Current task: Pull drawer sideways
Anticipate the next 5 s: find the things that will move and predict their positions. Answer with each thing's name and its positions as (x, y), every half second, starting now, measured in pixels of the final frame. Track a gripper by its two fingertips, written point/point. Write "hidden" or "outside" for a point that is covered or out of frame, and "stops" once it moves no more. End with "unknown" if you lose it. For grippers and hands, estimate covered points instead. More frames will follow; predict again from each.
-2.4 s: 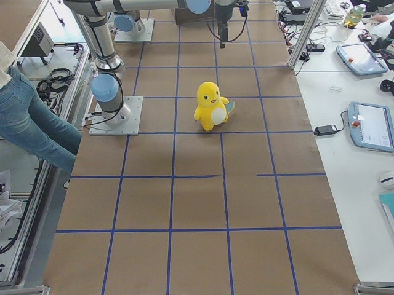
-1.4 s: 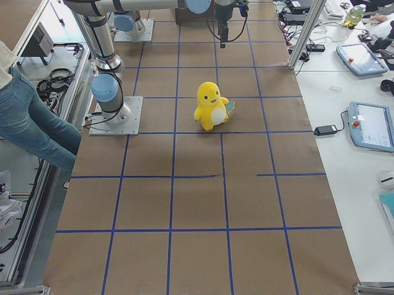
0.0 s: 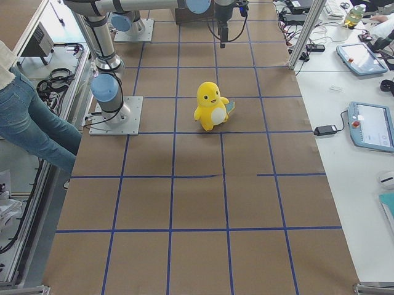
robot's left gripper: outside/(208, 6) outside/(206, 13) (205, 2)/(205, 16) outside/(204, 13) outside/(204, 11) outside/(204, 9) outside/(203, 7) outside/(202, 6) outside/(202, 2) stops

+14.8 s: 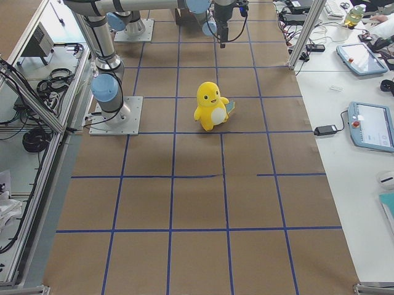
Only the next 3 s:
robot's left gripper: (208, 7)/(207, 11) (208, 4)/(207, 15) (210, 5)/(209, 20) outside/(209, 9) outside outside outside

